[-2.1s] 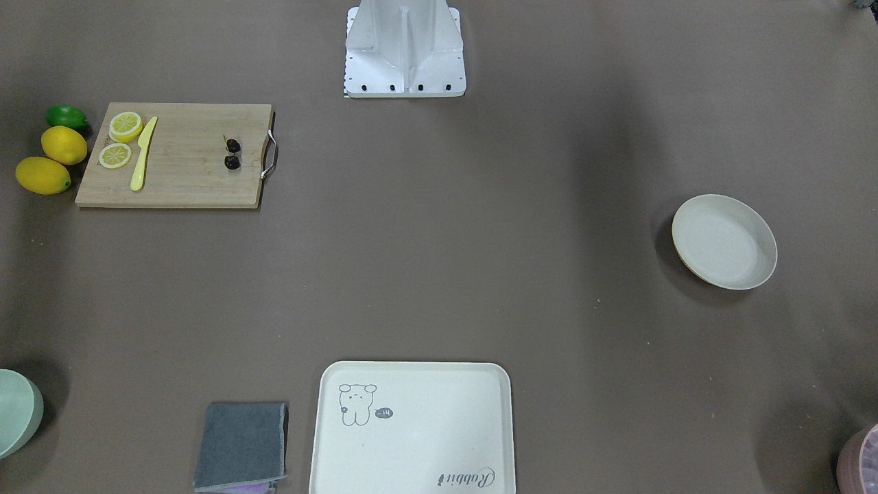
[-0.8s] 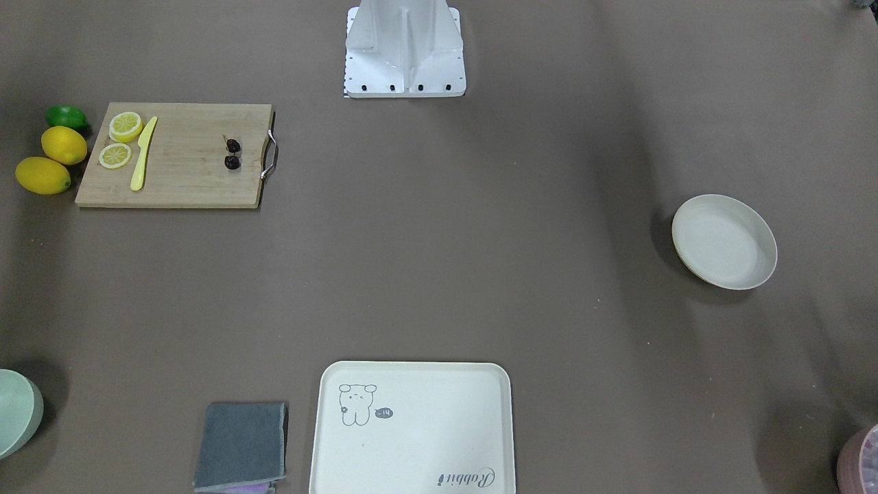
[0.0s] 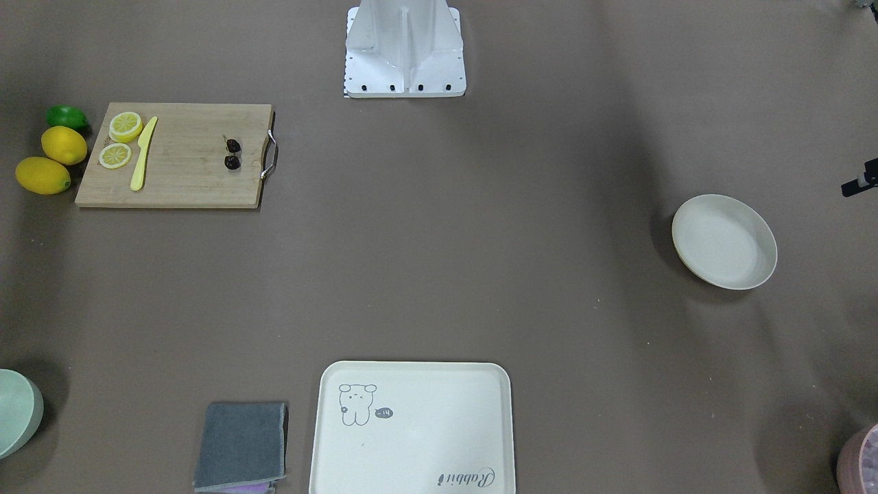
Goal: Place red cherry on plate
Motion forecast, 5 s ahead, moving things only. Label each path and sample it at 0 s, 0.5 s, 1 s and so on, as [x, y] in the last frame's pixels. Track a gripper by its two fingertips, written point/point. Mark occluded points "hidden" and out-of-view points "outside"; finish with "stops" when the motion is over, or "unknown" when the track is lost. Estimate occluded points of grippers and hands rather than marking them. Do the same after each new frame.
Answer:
round cream plate: [724, 242] [724, 242] [724, 242] [724, 242] [724, 242] [724, 242] [723, 237] [720, 223] [694, 216] [655, 212] [617, 208]
robot's left gripper: outside/[844, 193] [860, 229]/[826, 209] [810, 241]/[775, 222] [790, 243]/[755, 224] [791, 243]/[757, 223] [789, 244]/[759, 227] [772, 245]/[760, 238] [758, 241]/[755, 240] [748, 234]/[746, 233] [733, 217]/[732, 216] [698, 216]/[696, 215]

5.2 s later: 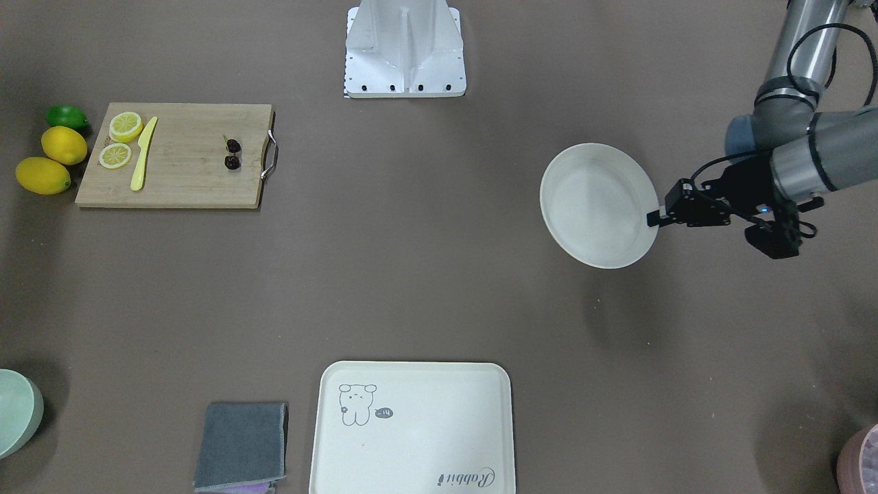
round cream plate: [599, 206] [514, 205] [428, 205] [406, 206] stops
robot's left gripper: [650, 223]/[648, 222] [532, 235]/[530, 235] [468, 222]/[466, 221] [450, 212]/[448, 211] [454, 217]/[451, 216] [457, 224]/[454, 222] [497, 226]/[464, 213] [668, 214]/[628, 192] [817, 178]/[780, 158] [872, 178]/[839, 163] outside/[865, 163]

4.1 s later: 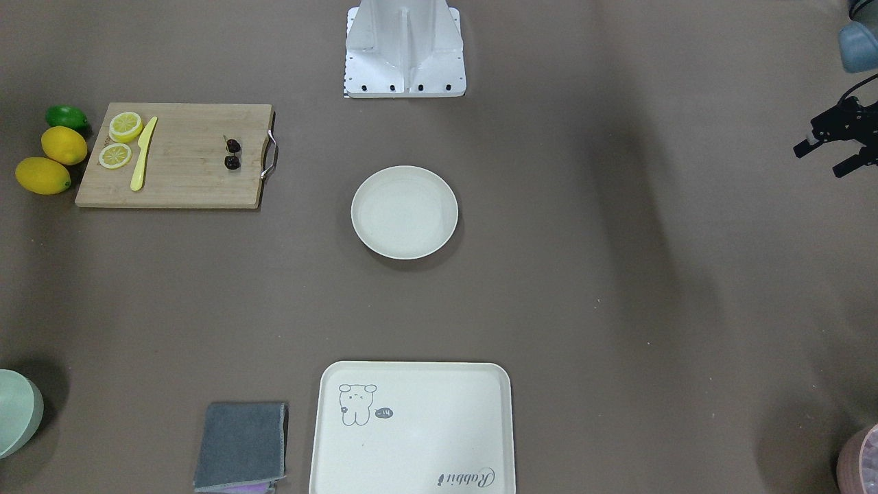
robot's left gripper: [833, 174]/[796, 155] [877, 179]/[846, 164] outside/[868, 163] outside/[876, 162] outside outside outside stops
robot's right gripper: outside outside [6, 169]/outside [140, 137]/[70, 145] [189, 112]/[128, 115] [206, 128]/[153, 129] [231, 147]/[180, 146] [248, 149]/[200, 148] [252, 157]/[208, 157] [251, 157]/[214, 157] [243, 159]/[225, 159]

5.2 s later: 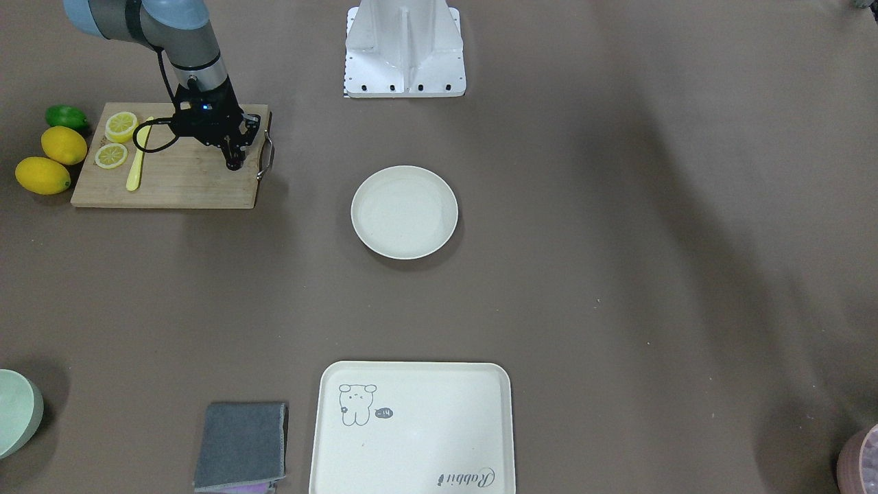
dark red cherry pair: [233, 156] [211, 135] [189, 113] [185, 99] [271, 125] [358, 150] [382, 178] [397, 201] [397, 206] [397, 210] [397, 214]
robot's right gripper: [240, 160]/[229, 160] [240, 151]/[231, 151] [202, 117]/[196, 117] [180, 97]/[173, 97] [262, 130]/[255, 130] [357, 151]/[351, 151] [387, 172]/[382, 172] [395, 205]/[390, 204] [396, 213]/[391, 213] [408, 208]/[386, 206] [420, 191]/[376, 189]

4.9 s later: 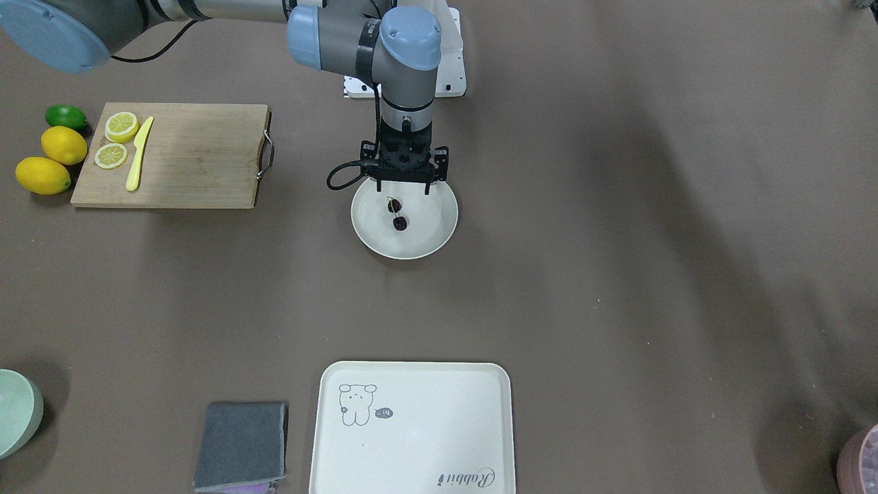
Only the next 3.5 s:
robot's left gripper: outside outside outside outside outside/[870, 176] [873, 195]/[836, 177] [867, 199]/[829, 181] outside/[859, 201]
robot's right gripper: [420, 195]/[380, 192] [378, 170]/[326, 169] [251, 181]/[188, 183] [55, 190]/outside outside outside outside outside

